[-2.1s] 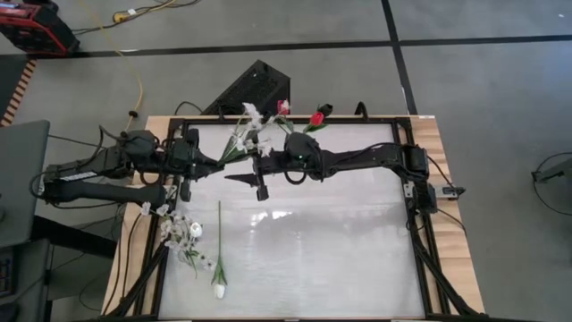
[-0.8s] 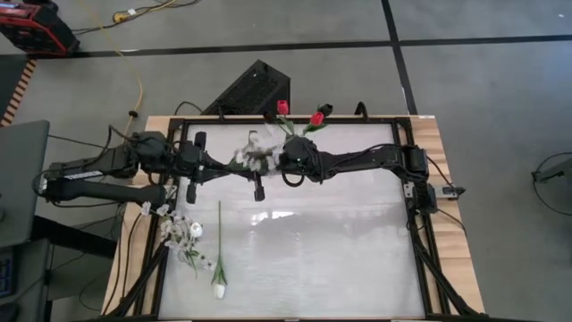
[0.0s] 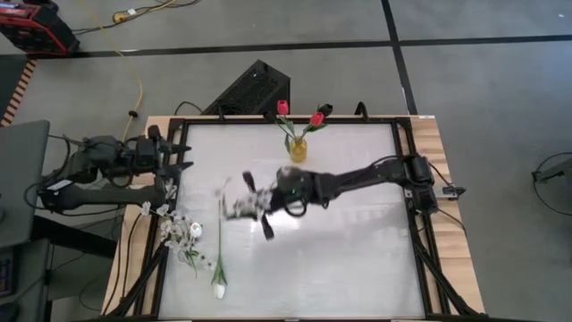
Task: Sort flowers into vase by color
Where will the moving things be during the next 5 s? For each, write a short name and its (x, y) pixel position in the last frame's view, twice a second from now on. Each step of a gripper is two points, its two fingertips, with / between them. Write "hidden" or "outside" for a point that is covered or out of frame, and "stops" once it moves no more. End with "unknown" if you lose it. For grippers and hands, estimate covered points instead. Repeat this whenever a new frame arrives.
white blossom sprig: (248, 200) (264, 267) (240, 280) (222, 267) (204, 242) (201, 238) (198, 236) (194, 238) stops
robot's right gripper: (227, 216)/(226, 215) (241, 280)/(240, 279) (210, 287)/(210, 286) (193, 271)/(193, 270) (191, 252)/(191, 251) (192, 252)/(192, 252) (193, 250)/(193, 250) (196, 255)/(195, 249) (210, 253)/(206, 237) (251, 248)/(245, 234) (246, 260)/(238, 250)

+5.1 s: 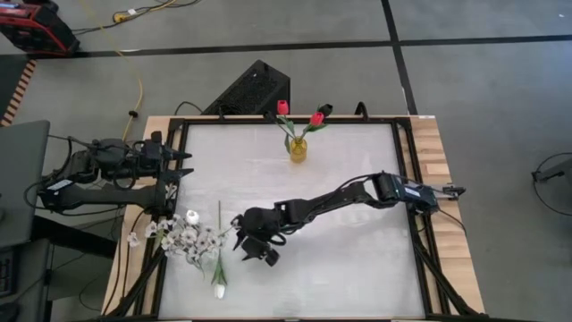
white tulip: (220, 258) (220, 258) (220, 258) (220, 258) (220, 258) (220, 258) (221, 258) (241, 258) (262, 257) (269, 251) (269, 251)
robot's right gripper: (243, 260)/(234, 250) (231, 259)/(223, 248) (224, 262)/(215, 253) (222, 256)/(213, 248) (223, 259)/(215, 251) (225, 269)/(217, 262) (223, 270)/(218, 265) (231, 262)/(230, 262) (262, 265)/(262, 265) (264, 260)/(263, 257) (264, 256)/(259, 251)

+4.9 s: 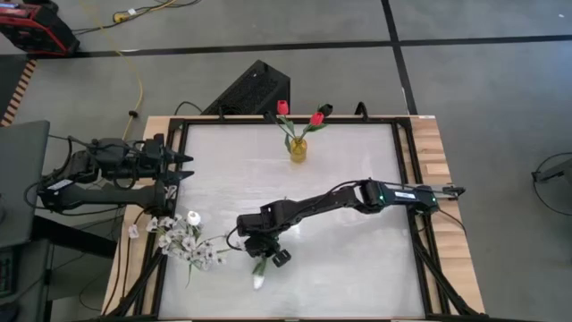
white tulip: (268, 250) (271, 252) (274, 252) (274, 252) (271, 253) (264, 256) (257, 251) (249, 213) (241, 176) (238, 171) (227, 173)
robot's left gripper: (194, 160)/(194, 172) (194, 160)/(194, 172) (194, 162)/(194, 174) (194, 162)/(194, 174) (194, 162)/(194, 174) (192, 157)/(189, 171) (215, 171)/(209, 185) (237, 174)/(231, 188) (246, 174)/(241, 188) (250, 184)/(247, 190) (244, 186)/(244, 186)
robot's right gripper: (263, 256)/(260, 252) (264, 250)/(255, 241) (280, 240)/(272, 231) (281, 251)/(273, 245) (280, 250)/(278, 248) (277, 258)/(277, 258) (256, 238)/(256, 238) (242, 183)/(242, 183) (239, 176)/(239, 176) (239, 177)/(239, 177) (240, 183)/(239, 173)

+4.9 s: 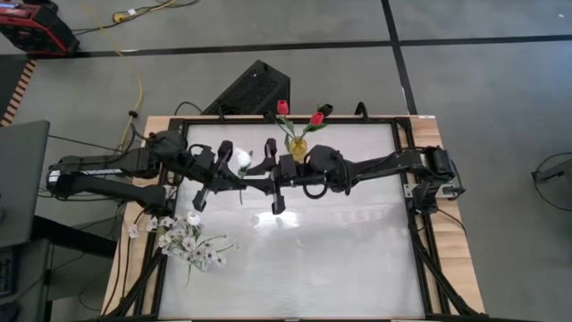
white tulip: (242, 169) (165, 187) (137, 236) (141, 267) (150, 271) (162, 274) (172, 271) (182, 272) (192, 273) (198, 272) (198, 273)
robot's left gripper: (245, 186)/(245, 186) (196, 199)/(196, 199) (158, 268)/(158, 268) (165, 269)/(165, 269) (167, 277)/(167, 277) (177, 273)/(177, 273) (186, 271)/(186, 271) (188, 271)/(188, 271) (190, 268)/(185, 274) (181, 271)/(174, 278) (173, 260)/(166, 268)
robot's right gripper: (239, 180)/(239, 175) (242, 197)/(239, 178) (243, 200)/(240, 182) (244, 202)/(240, 184) (245, 203)/(241, 186) (245, 203)/(241, 186) (245, 203)/(241, 186) (245, 204)/(241, 186) (245, 205)/(241, 187) (253, 258)/(242, 238) (230, 286)/(219, 267)

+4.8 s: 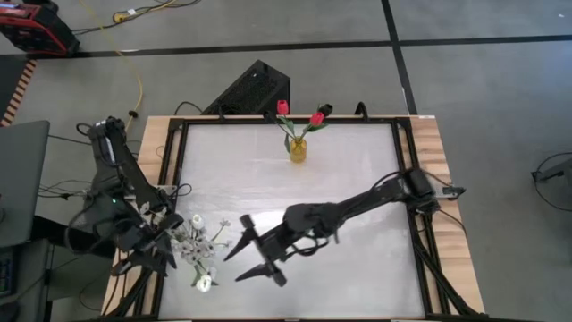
white tulip: (198, 273) (198, 273) (191, 263) (181, 250) (179, 253) stops
robot's left gripper: (175, 269)/(168, 276) (180, 232)/(175, 241) (181, 211)/(177, 220) (181, 211)/(177, 220) (182, 211)/(178, 220) (201, 212)/(198, 221) (220, 173)/(220, 182) (201, 156)/(202, 164) (206, 156)/(208, 163) (216, 165)/(218, 171) (223, 173)/(224, 178)
robot's right gripper: (237, 280)/(226, 260) (229, 293)/(224, 286) (204, 290)/(203, 290) (186, 257)/(186, 257) (202, 248)/(201, 248) (243, 207)/(243, 206) (262, 169)/(262, 168) (291, 162)/(291, 162) (301, 172)/(301, 171) (308, 175)/(308, 175) (318, 173)/(318, 172)

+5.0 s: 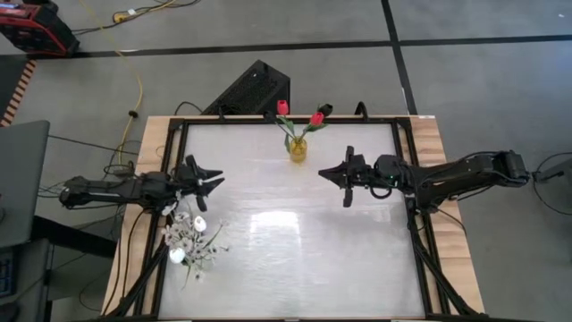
robot's left gripper: (223, 173)/(224, 178) (225, 179)/(226, 185) (227, 185)/(227, 191) stops
robot's right gripper: (318, 173)/(318, 172) (318, 175)/(318, 174) (315, 190)/(315, 189) (340, 183)/(340, 183) (348, 182)/(348, 181) stops

